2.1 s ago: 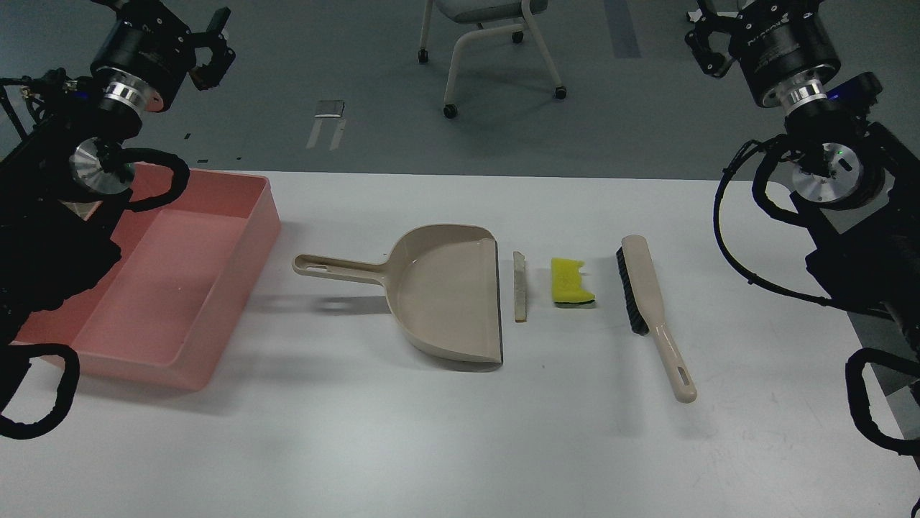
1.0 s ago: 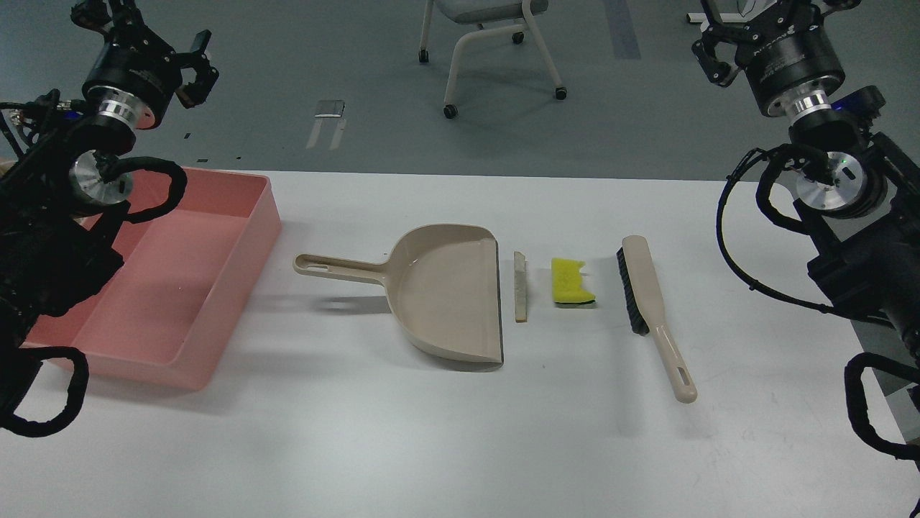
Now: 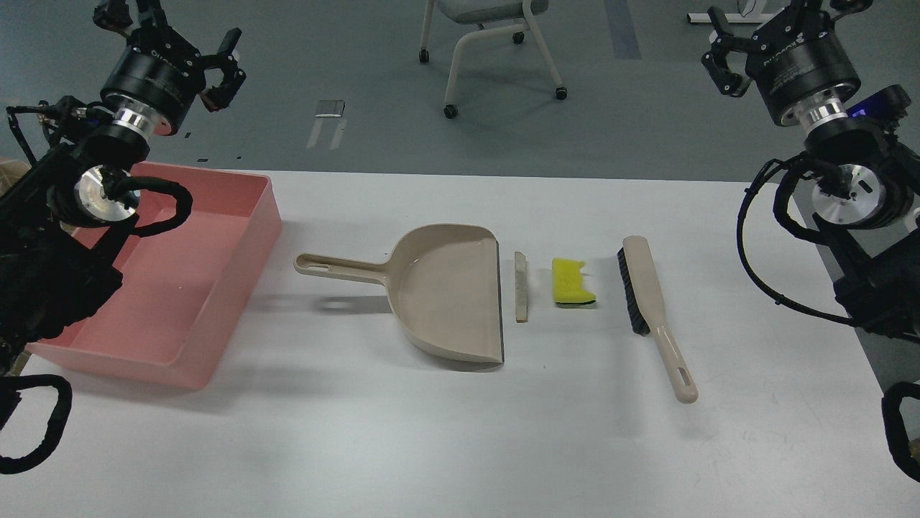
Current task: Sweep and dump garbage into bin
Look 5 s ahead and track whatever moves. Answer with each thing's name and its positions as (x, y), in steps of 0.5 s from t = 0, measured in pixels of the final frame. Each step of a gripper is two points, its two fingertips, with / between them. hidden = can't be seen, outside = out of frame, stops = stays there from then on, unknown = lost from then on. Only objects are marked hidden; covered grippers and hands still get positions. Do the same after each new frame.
robot's left gripper: outside/(226, 30) (206, 43)/(256, 108) (311, 183)/(322, 229) (333, 262)/(334, 301) (338, 241)/(340, 280) (328, 230)/(329, 268) (355, 240)/(356, 278) (350, 237)/(351, 266) (342, 237)/(343, 264) (335, 232)/(337, 262) (338, 235)/(339, 256)
robot's right gripper: outside/(719, 7) outside/(721, 7) outside/(734, 5) outside/(746, 8) outside/(746, 14) stops

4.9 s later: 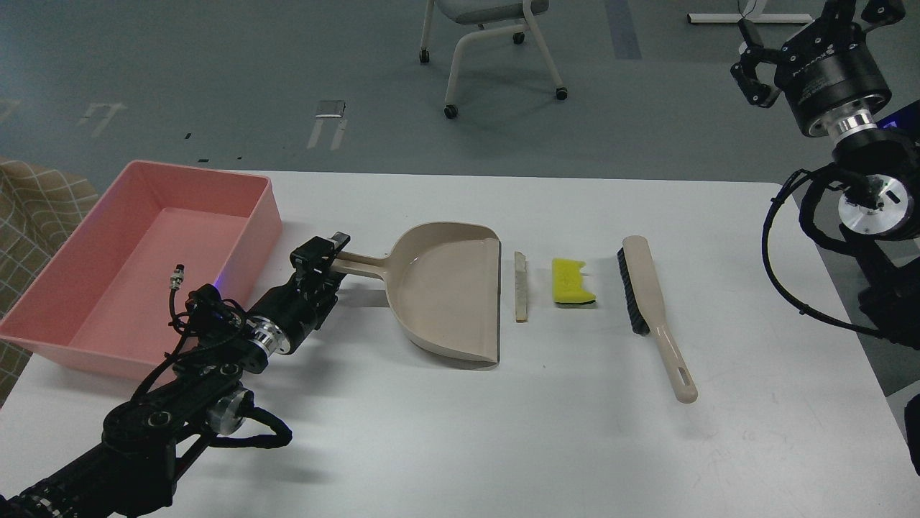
beige dustpan: (433, 286) (435, 278) (438, 263) (434, 267) (422, 266) (420, 272) (420, 274) stops
robot's left gripper: (338, 235)/(339, 258) (339, 234)/(340, 242) (339, 227)/(339, 227) (335, 213)/(335, 213) (327, 210)/(327, 210) (324, 219)/(324, 219) stops
robot's right gripper: outside/(749, 19) outside/(749, 21) outside/(749, 20) outside/(764, 34) (785, 51)/(825, 63) (740, 217)/(788, 223) (678, 269)/(722, 279) (665, 314)/(713, 323) (649, 329)/(694, 337) (661, 346)/(675, 349) (667, 350)/(667, 350)

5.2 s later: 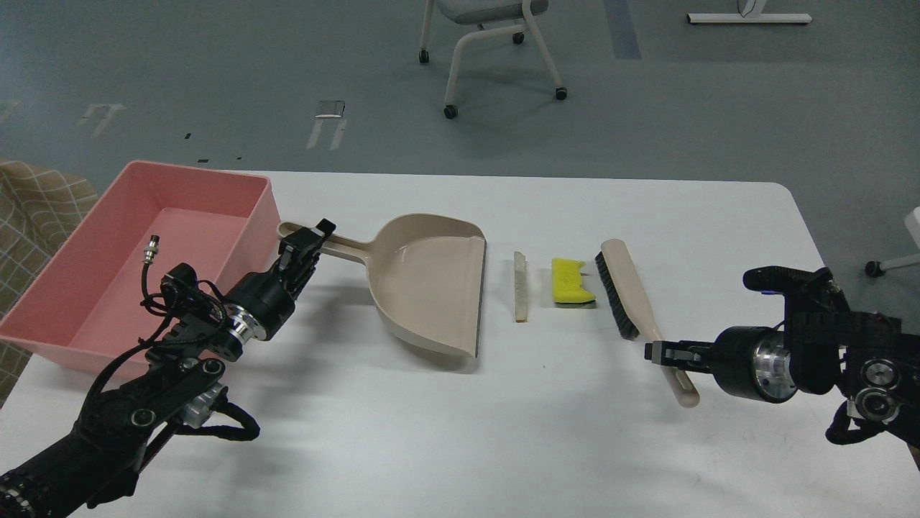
beige dustpan: (415, 279) (415, 284) (415, 286) (412, 287) (408, 291) (407, 292) stops
beige hand brush: (638, 312) (564, 308) (506, 251) (484, 247) (467, 291) (478, 295) (520, 291) (527, 296) (467, 273) (429, 222) (513, 253)
yellow sponge piece: (571, 282) (523, 276) (474, 230) (452, 232) (437, 278) (449, 285) (489, 282) (511, 281) (498, 267) (483, 248) (488, 257)
triangular bread slice: (520, 286) (494, 285) (480, 283) (482, 281) (482, 282) (482, 283) (483, 284) (480, 286) (473, 289) (470, 291) (479, 294)
robot's left gripper: (322, 225)/(322, 225) (322, 230)/(322, 230) (321, 232)/(321, 232) (320, 233)/(320, 233) (315, 249)/(315, 249) (313, 249)/(313, 249) (311, 249)/(311, 249) (315, 251)/(315, 251) (313, 251)/(313, 251) (314, 247)/(314, 247) (323, 255)/(323, 255)
robot's right gripper: (653, 352)/(653, 352) (578, 346)/(578, 346) (489, 317)/(489, 317) (533, 255)/(533, 255) (455, 337)/(455, 337) (467, 315)/(467, 315) (543, 305)/(543, 305) (547, 337)/(547, 337) (462, 343)/(462, 343) (430, 258)/(430, 258) (546, 305)/(546, 305)

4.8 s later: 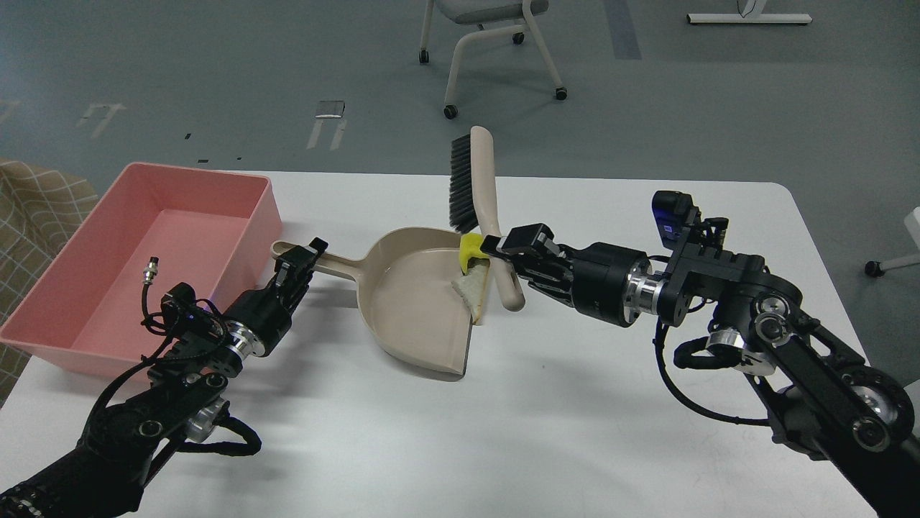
beige dustpan: (407, 295) (414, 302) (414, 302) (413, 300) (416, 290) (411, 257) (371, 209) (287, 197) (184, 186) (123, 201) (92, 151)
beige hand brush: (480, 206) (546, 300) (509, 322) (459, 292) (534, 237) (674, 261) (701, 307) (704, 314) (704, 311) (695, 308) (687, 306)
yellow sponge piece: (474, 253) (502, 260) (499, 258) (429, 263) (453, 257) (447, 224) (415, 176) (332, 165) (228, 156) (188, 181) (220, 205)
triangular bread slice: (471, 291) (487, 298) (479, 295) (415, 307) (425, 292) (421, 262) (385, 218) (306, 208) (206, 198) (152, 217) hidden
robot's left gripper: (316, 247)/(316, 247) (324, 254)/(324, 254) (323, 252)/(323, 252) (321, 246)/(321, 246) (324, 235)/(324, 235) (320, 203)/(320, 203) (271, 150)/(272, 151) (170, 148)/(170, 149) (44, 134)/(44, 135) outside outside
robot's right gripper: (505, 253)/(505, 253) (553, 337)/(553, 337) (501, 361)/(501, 361) (442, 329)/(442, 329) (528, 275)/(528, 275) (679, 315)/(679, 315) (705, 360)/(705, 360) (703, 359)/(703, 359) (704, 357)/(704, 357) (695, 353)/(695, 353) (685, 349)/(685, 349)

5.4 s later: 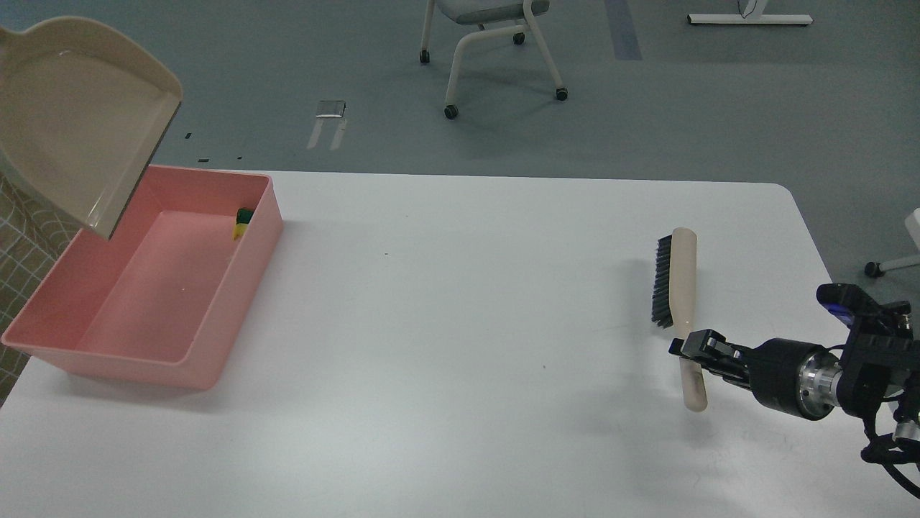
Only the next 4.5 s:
beige dustpan: (69, 112) (245, 180) (366, 250) (449, 260) (468, 290) stops
beige hand brush: (680, 305) (732, 287) (770, 276) (753, 281) (748, 299) (694, 327) (657, 346) stops
robot's left gripper: outside (188, 104)/(188, 106) (263, 186)/(263, 188) (348, 214)/(348, 216) (371, 254)/(371, 261) (367, 236)/(364, 259) (309, 207)/(306, 232) (263, 153)/(263, 182) (180, 50)/(192, 90) (147, 24)/(173, 71)
robot's right gripper: (680, 348)/(680, 348) (770, 333)/(770, 333) (767, 326)/(767, 326) (753, 329)/(753, 329) (750, 345)/(750, 345) (734, 356)/(766, 368) (732, 328)/(773, 345) (760, 238)/(800, 269) (848, 74)/(833, 140) (842, 4)/(799, 80)

